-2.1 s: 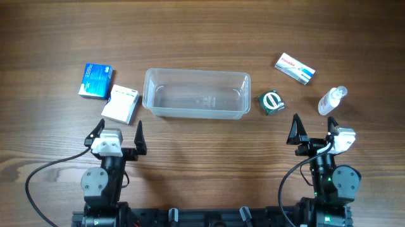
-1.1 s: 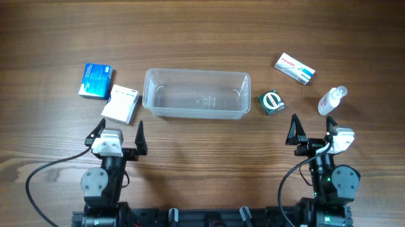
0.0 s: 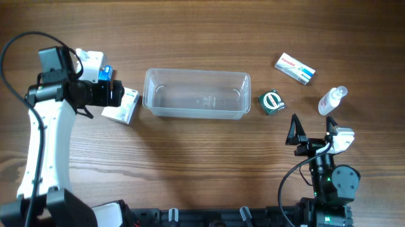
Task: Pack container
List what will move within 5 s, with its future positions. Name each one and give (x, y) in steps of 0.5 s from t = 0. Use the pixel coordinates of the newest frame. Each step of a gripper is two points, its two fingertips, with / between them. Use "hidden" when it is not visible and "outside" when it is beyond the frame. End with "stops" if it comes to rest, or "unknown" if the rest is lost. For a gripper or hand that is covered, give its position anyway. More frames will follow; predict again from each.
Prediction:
white medicine box: (121, 104) (121, 104) (121, 104) (121, 104) (121, 104) (119, 101) (119, 90) (150, 67) (167, 81) (167, 90) (167, 94)
robot's left gripper: (93, 88)/(124, 92) (106, 94)/(132, 101) (112, 93)/(137, 102) (111, 96)/(136, 105) (115, 100)/(134, 107) (114, 99)/(133, 106) (107, 84)/(128, 89) (141, 63)/(163, 67) (161, 80)/(182, 82) (159, 87)/(179, 89) (156, 89)/(181, 91)

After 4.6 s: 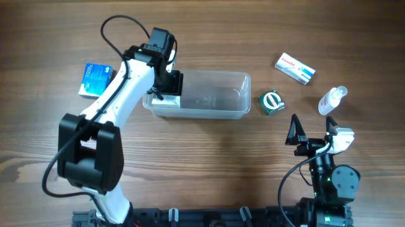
robot's left gripper: (159, 88)/(179, 90) (157, 89)/(181, 91) (154, 88)/(177, 90) (166, 88)/(166, 88) (166, 88)/(166, 88) (163, 90)/(163, 90) (160, 90)/(161, 90) (111, 53)/(122, 52) (64, 62)/(97, 63) (82, 72)/(110, 76) (85, 75)/(112, 78)

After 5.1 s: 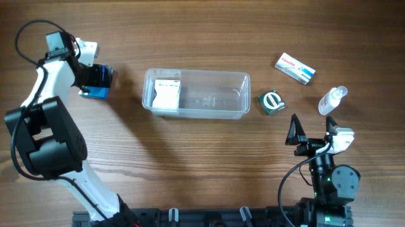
blue box: (96, 81) (96, 81) (95, 76) (107, 62) (144, 60) (185, 73) (193, 82) (194, 88) (193, 90) (194, 96) (195, 96)
robot's left gripper: (85, 76)/(112, 79) (89, 81)/(112, 84) (90, 81)/(109, 82) (97, 65)/(119, 66) (140, 62)/(165, 65) (181, 71)/(205, 75) (183, 82)/(204, 83) (185, 88)/(206, 89) (184, 92)/(203, 92) (181, 94)/(205, 94) (194, 91)/(195, 91)

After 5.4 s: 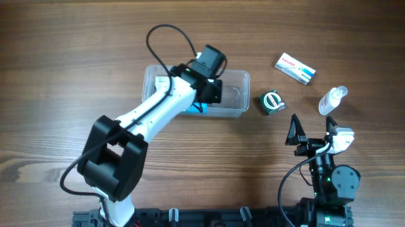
robot's left gripper: (212, 94)/(212, 94) (211, 94)/(211, 94) (194, 93)/(195, 93) (183, 73)/(187, 72) (85, 84)/(113, 66) (82, 85)/(110, 67) stops
robot's right gripper: (295, 115)/(327, 117) (295, 115)/(327, 117) (295, 115)/(327, 117) (295, 115)/(327, 117) (295, 115)/(327, 117) (293, 115)/(323, 117) (305, 92)/(337, 93) (305, 64)/(338, 71) (270, 85)/(300, 82) (262, 98)/(286, 93) (259, 106)/(283, 98)

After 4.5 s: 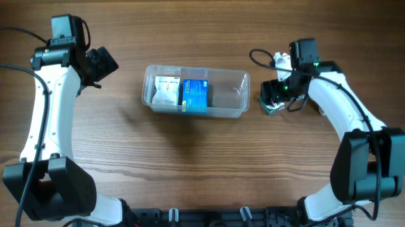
small green box with white ring: (271, 102) (271, 102) (271, 102) (273, 103) hidden hidden hidden (218, 98) stops
robot's right gripper: (262, 98)/(286, 93) (259, 106)/(283, 98) (262, 105)/(284, 98) (265, 104)/(281, 98) (272, 85)/(291, 83) (231, 75)/(251, 72) (209, 93)/(228, 91) (211, 97)/(229, 96) (207, 92)/(230, 91) (228, 73)/(256, 73) (321, 71)/(357, 84)

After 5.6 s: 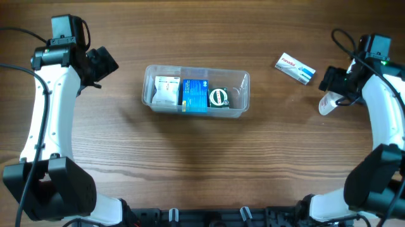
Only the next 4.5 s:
small white bottle: (332, 101) (329, 100) (326, 99) (281, 73) (245, 82) (237, 91) stops
robot's right gripper: (325, 86)/(357, 97) (318, 94)/(341, 101) (324, 97)/(331, 99) (293, 67)/(301, 68) (234, 79)/(242, 78) (232, 85)/(240, 84) (234, 86)/(242, 86) (231, 87)/(245, 87) (226, 82)/(246, 82) (238, 54)/(271, 54)

